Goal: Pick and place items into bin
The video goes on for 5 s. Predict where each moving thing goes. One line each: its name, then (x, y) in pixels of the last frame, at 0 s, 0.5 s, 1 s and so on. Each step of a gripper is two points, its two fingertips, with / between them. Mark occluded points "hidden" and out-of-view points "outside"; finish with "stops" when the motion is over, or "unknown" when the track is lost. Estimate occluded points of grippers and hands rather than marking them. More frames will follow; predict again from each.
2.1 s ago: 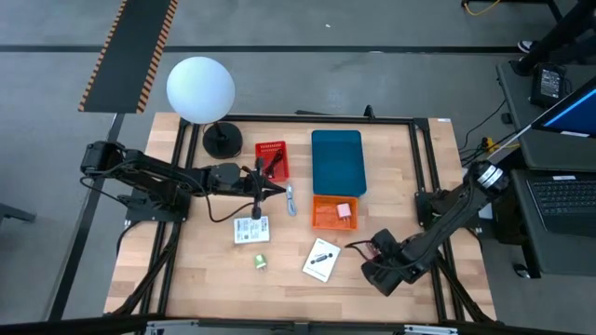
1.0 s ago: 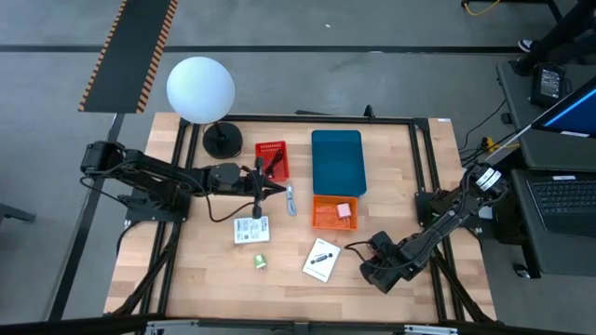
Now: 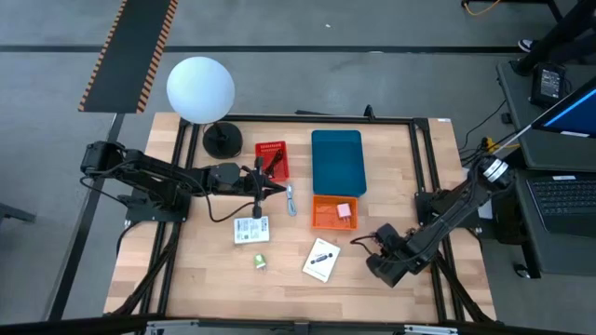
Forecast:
dark red coiled cable: (378, 246) (370, 221) (360, 211) (351, 202) (329, 191) (315, 184) (307, 181) (302, 181) (300, 181) (298, 181) (292, 178)
robot's left gripper: (286, 190)/(286, 190) (286, 185)/(286, 186) (286, 186)/(286, 187) (286, 186)/(286, 186) (287, 190)/(287, 190) (287, 189)/(287, 189) (289, 182)/(289, 186) (295, 175)/(296, 186) (303, 178)/(303, 185) (303, 181)/(303, 182) (296, 175)/(296, 176)
robot's right gripper: (387, 253)/(387, 253) (374, 225)/(374, 225) (366, 208)/(366, 208) (351, 204)/(351, 204) (330, 193)/(330, 193) (316, 187)/(316, 187) (310, 182)/(310, 182) (301, 182)/(301, 182) (298, 183)/(298, 183) (299, 184)/(298, 182) (304, 184)/(304, 176)

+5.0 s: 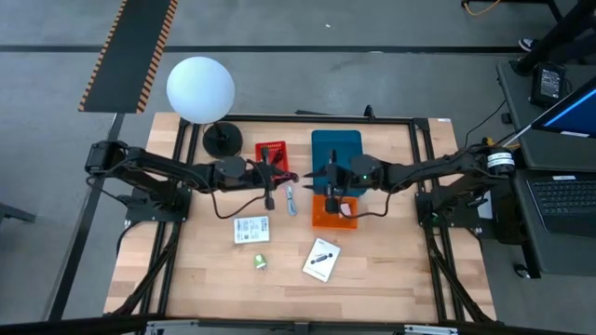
dark red coiled cable: (292, 178) (277, 157) (278, 155) stops
robot's left gripper: (296, 175)/(296, 176) (284, 156)/(284, 156) (279, 149)/(279, 150) (278, 150)/(279, 151) (280, 153)/(281, 154) (278, 149)/(281, 153) (277, 148)/(280, 154) (277, 166)/(277, 172) (276, 194)/(276, 195) (261, 206)/(261, 206) (245, 214)/(245, 214)
robot's right gripper: (304, 184)/(304, 176) (321, 171)/(322, 169) (321, 170)/(321, 170) (321, 169)/(321, 169) (321, 169)/(321, 169) (321, 169)/(321, 169) (321, 169)/(321, 169) (321, 169)/(321, 169) (321, 170)/(321, 170) (311, 182)/(311, 182) (293, 206)/(293, 206)

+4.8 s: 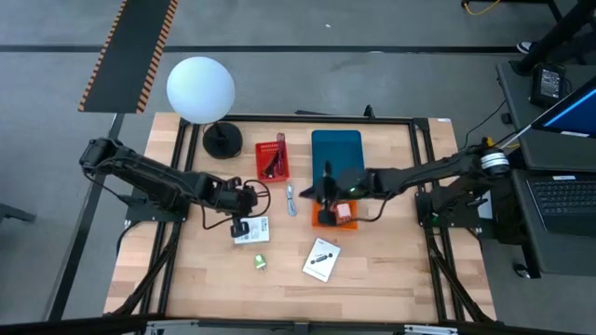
robot's left gripper: (251, 212)/(251, 212) (235, 219)/(235, 219) (231, 222)/(231, 222) (234, 221)/(234, 221) (234, 220)/(234, 220) (234, 224)/(234, 224) (236, 220)/(236, 220) (237, 222)/(237, 222) stops
robot's right gripper: (299, 196)/(299, 196) (281, 205)/(281, 205) (277, 217)/(277, 214) (277, 235)/(276, 222) (274, 236)/(274, 222) (269, 240)/(268, 227) (270, 240)/(269, 227) stops

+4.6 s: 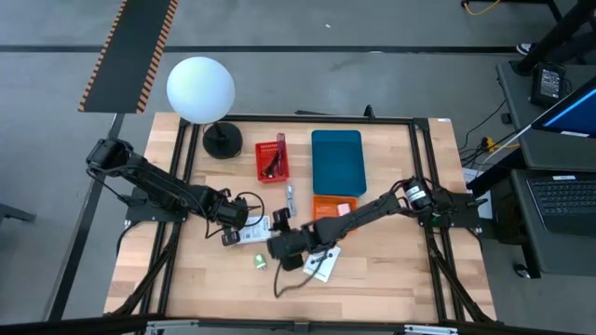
white box with barcode label: (253, 230) (255, 230) (256, 231) (257, 231) (257, 230) (268, 221) (281, 202) (295, 184) (311, 168) (325, 158) (332, 153)
robot's left gripper: (237, 222)/(237, 222) (239, 225)/(239, 225) (239, 225)/(239, 226) (241, 227)/(241, 227) (245, 226)/(245, 226) (249, 214)/(249, 214) (262, 208)/(262, 208) (268, 216)/(268, 217) (273, 211)/(273, 212) stops
robot's right gripper: (272, 243)/(270, 231) (273, 242)/(271, 229) (270, 238)/(268, 226) (268, 236)/(267, 230) (268, 229)/(268, 228) (279, 223)/(279, 222) (292, 207)/(292, 206) (304, 194)/(304, 193) (321, 175)/(322, 174) (336, 165)/(336, 164) (340, 158)/(341, 158)

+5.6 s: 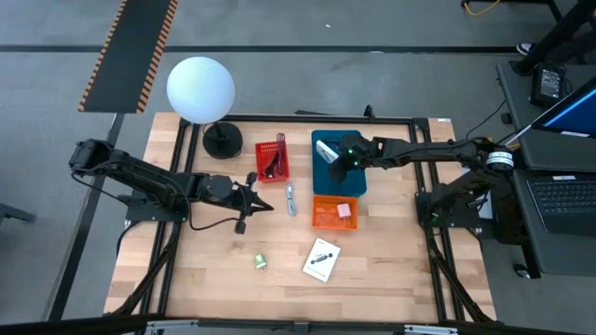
robot's left gripper: (273, 210)/(273, 210) (273, 210)/(273, 210) (274, 210)/(273, 210) (274, 210)/(273, 210) (273, 210)/(273, 210) (273, 210)/(273, 210) (273, 207)/(273, 208) (272, 203)/(272, 203) (271, 201)/(271, 201) (270, 204)/(270, 204) (285, 199)/(285, 199)
robot's right gripper: (336, 162)/(337, 162) (336, 163)/(337, 163) (335, 163)/(337, 162) (337, 162)/(341, 158) (337, 154)/(345, 146) (331, 156)/(338, 148) (316, 159)/(316, 157) (318, 161)/(318, 161) (315, 174)/(315, 173) stops

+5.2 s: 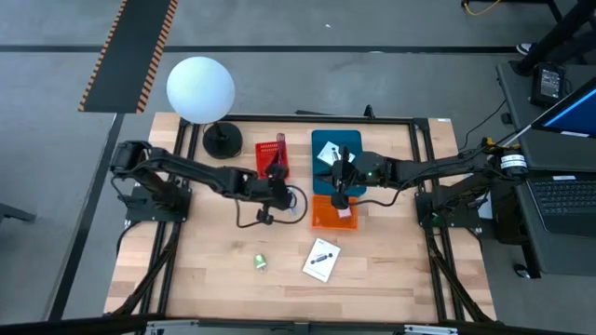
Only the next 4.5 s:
light blue coiled cable: (291, 200) (291, 200) (291, 200) hidden hidden (291, 203) (286, 201) (286, 187) (283, 167) (278, 152)
robot's left gripper: (289, 196)/(289, 196) (290, 194)/(290, 195) (294, 195)/(290, 201) (292, 193)/(287, 197) (290, 197)/(289, 198) (291, 204)/(290, 205) (284, 199)/(283, 200) (283, 187)/(283, 188) (285, 166)/(285, 167) (274, 158)/(275, 158)

